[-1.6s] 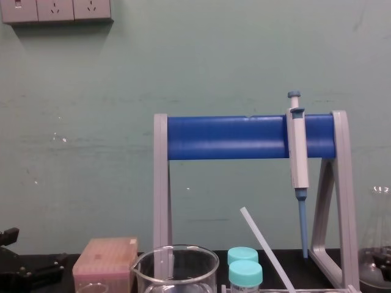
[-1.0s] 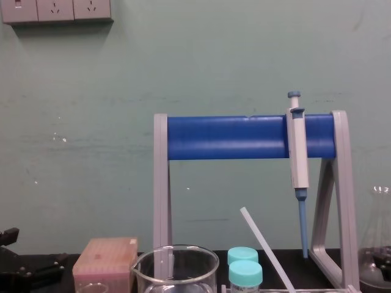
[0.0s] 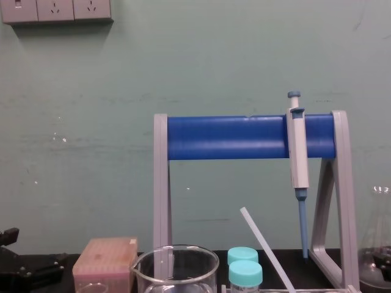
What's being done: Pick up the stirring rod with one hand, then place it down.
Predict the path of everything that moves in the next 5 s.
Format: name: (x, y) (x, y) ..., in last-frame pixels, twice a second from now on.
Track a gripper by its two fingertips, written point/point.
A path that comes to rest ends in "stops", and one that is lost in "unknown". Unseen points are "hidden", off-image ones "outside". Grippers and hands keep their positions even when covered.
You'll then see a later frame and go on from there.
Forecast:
white plastic stirring rod: (289, 285) (289, 285) (289, 285) (289, 285) (289, 285) (289, 285) (290, 285) (294, 284) (297, 264) (303, 210) (317, 142)
right black gripper: (375, 261)/(390, 254) (314, 218)/(340, 211) (253, 175)/(288, 167) (238, 237)/(271, 219) (235, 245)/(267, 225) (236, 244)/(266, 225) (242, 240)/(260, 228) (250, 235)/(257, 230) (256, 210)/(261, 206) (271, 149)/(277, 146) (294, 81)/(300, 77)

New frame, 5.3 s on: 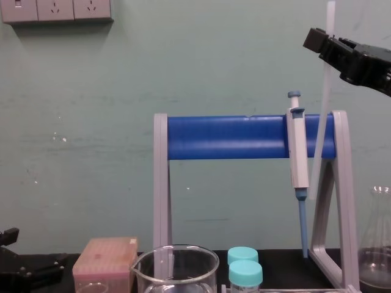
white plastic stirring rod: (325, 101) (325, 103) (326, 105) (326, 107) (324, 110) (322, 112) (321, 115) (318, 133) (311, 174) (304, 215) (299, 252)
right black gripper: (309, 40)/(315, 37) (309, 42)/(315, 39) (309, 44)/(315, 41) (309, 46)/(315, 43) (306, 47)/(312, 44) (304, 51)/(310, 47) (303, 53)/(309, 50) (298, 71)/(304, 68) (287, 113)/(293, 110) (277, 156)/(283, 152) (269, 193)/(274, 189)

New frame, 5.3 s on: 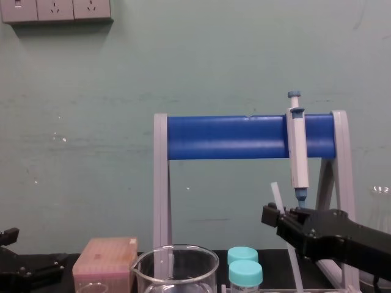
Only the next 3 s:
white plastic stirring rod: (296, 273) (296, 276) (292, 281) (289, 285) stops
right black gripper: (265, 215)/(270, 211) (263, 218)/(269, 214) (255, 220)/(274, 211) (273, 212)/(306, 198) (324, 206)/(360, 194) (358, 231)/(379, 221) (379, 245)/(390, 237)

